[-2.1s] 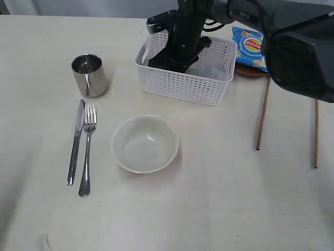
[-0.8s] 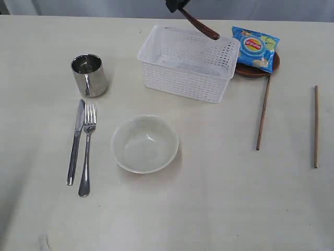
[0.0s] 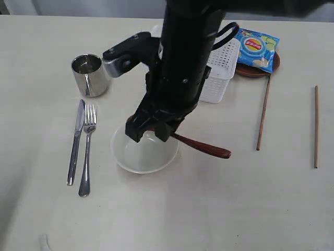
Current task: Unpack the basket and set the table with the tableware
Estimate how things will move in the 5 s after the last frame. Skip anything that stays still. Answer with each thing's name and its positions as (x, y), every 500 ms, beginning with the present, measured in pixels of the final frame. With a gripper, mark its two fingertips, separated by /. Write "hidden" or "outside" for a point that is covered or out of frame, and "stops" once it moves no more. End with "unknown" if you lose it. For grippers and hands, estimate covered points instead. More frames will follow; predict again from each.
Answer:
dark red wooden spoon: (185, 141) (174, 150) (169, 152) stops
wooden chopstick: (264, 112) (264, 112) (264, 112) (264, 112) (264, 112) (264, 112) (264, 112) (264, 113) (276, 113) (265, 84) (188, 81)
robot's right gripper: (162, 137)/(167, 132) (159, 151)/(165, 146) (142, 142)/(162, 125) (183, 88)/(196, 76) (266, 47)/(266, 47) (269, 77)/(269, 77) (266, 93)/(272, 93) (261, 103)/(279, 103) (265, 106)/(268, 106) (295, 55)/(297, 55) (159, 69)/(161, 69)

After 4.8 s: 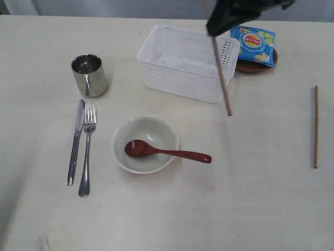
wooden chopstick: (217, 55) (144, 120) (145, 138) (147, 155) (145, 157) stops
wooden chopstick: (316, 127) (316, 127) (316, 127) (316, 127) (316, 127) (316, 127) (316, 127) (316, 124) (297, 105) (214, 83) (168, 141)
robot's right gripper: (209, 31)/(211, 32) (134, 104)/(137, 103) (141, 134)/(143, 134) (139, 138)/(142, 137) (134, 136)/(152, 134) (227, 44)/(247, 46) (317, 101)/outside (307, 114)/(323, 119) (310, 71)/(313, 71) (183, 63)/(186, 63) (156, 109)/(159, 109)

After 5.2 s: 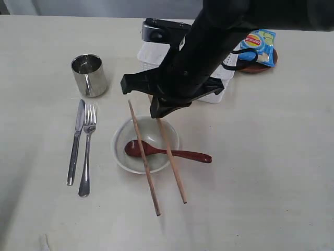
wooden chopstick: (167, 147) (154, 152) (155, 155) stops
robot's right gripper: (153, 114)/(156, 114) (144, 122)/(147, 122) (145, 128)/(148, 127) (142, 125)/(145, 125) (143, 128)/(146, 128) (136, 128)/(150, 127) (141, 121)/(157, 117) (132, 134)/(159, 125) (131, 144)/(158, 136) (130, 147)/(156, 138) (131, 147)/(156, 138)

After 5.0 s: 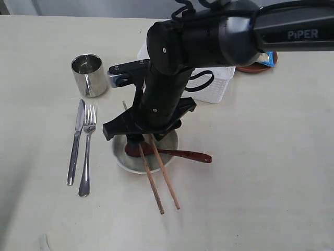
wooden chopstick: (143, 157) (151, 156) (151, 156) (152, 157) (155, 157) stops
white plastic basket: (188, 64) (188, 64) (188, 64) (188, 64) (188, 64) (188, 64) (188, 64) (188, 64) (184, 62) (185, 14) (316, 1)
robot's right gripper: (131, 147)/(156, 138) (140, 146)/(158, 138) (139, 145)/(157, 137) (139, 143)/(155, 133) (145, 151)/(162, 141) (133, 121)/(151, 111) (226, 23)/(248, 16) (230, 61)/(248, 63) (224, 66)/(226, 66) (232, 4)/(233, 5) outside

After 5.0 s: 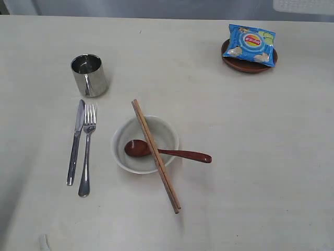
white plastic basket: (316, 1) (319, 20) (323, 40) (313, 49) (284, 43) (235, 45) (235, 44) (258, 43) (259, 43) (263, 52) (259, 66)
blue bag of chips: (250, 45) (250, 45) (250, 45) (239, 45) (210, 45) (162, 52) (150, 54) stops
brown wooden plate: (249, 55) (249, 55) (249, 55) (238, 55) (210, 56) (163, 64) (150, 67) stops
robot's right gripper: outside outside outside outside (301, 31)/(301, 31) (249, 31)/(250, 31) (260, 27)/(260, 27) (286, 37)/(286, 37) (296, 28)/(297, 28) (294, 52)/(294, 52) (288, 25)/(309, 33)

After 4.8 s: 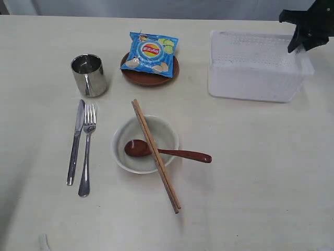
white plastic basket: (259, 66) (260, 67) (260, 68) (260, 68) (260, 68) (252, 73) (244, 78) (234, 75) stops
robot's right gripper: (287, 51)/(296, 53) outside (222, 51)/(235, 42) (236, 90)/(247, 74) (247, 81)/(258, 68) (238, 70)/(239, 69) (207, 69)/(208, 69) (198, 60)/(199, 60) (189, 57)/(206, 61) (197, 17)/(221, 23) (278, 53)/(279, 53)

